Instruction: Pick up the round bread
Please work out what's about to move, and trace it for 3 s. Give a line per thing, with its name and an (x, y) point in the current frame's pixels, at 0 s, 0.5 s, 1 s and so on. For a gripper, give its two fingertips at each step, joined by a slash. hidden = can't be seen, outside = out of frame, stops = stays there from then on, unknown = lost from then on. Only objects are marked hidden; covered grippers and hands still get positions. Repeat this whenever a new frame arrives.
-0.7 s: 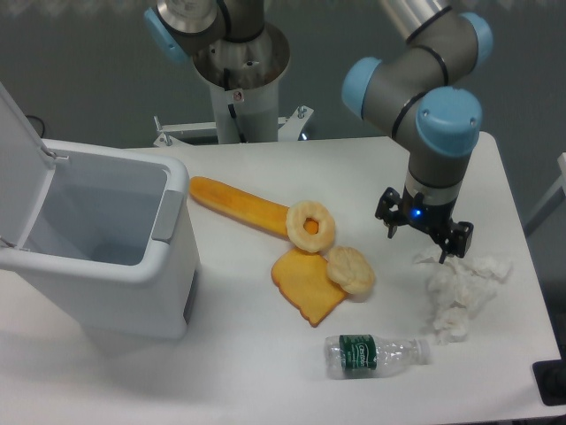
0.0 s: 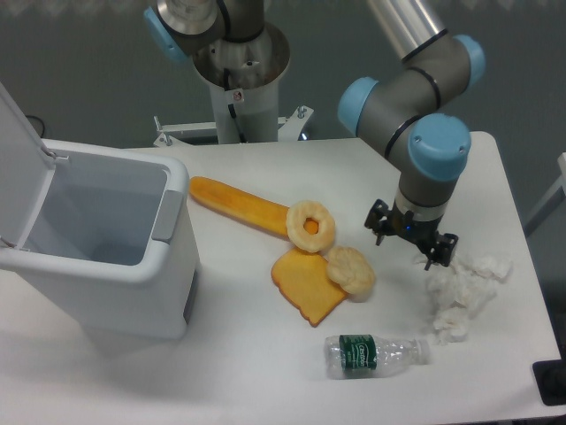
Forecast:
round pale bread bun: (350, 270) (350, 270) (350, 270) (358, 270) (390, 272) (423, 274) (444, 273)
gripper: (431, 264)/(386, 241) (403, 261)/(360, 242) (379, 271)/(335, 256) (362, 278)/(325, 265) (346, 274)/(346, 274) (393, 277)/(393, 277) (441, 258)/(441, 258)

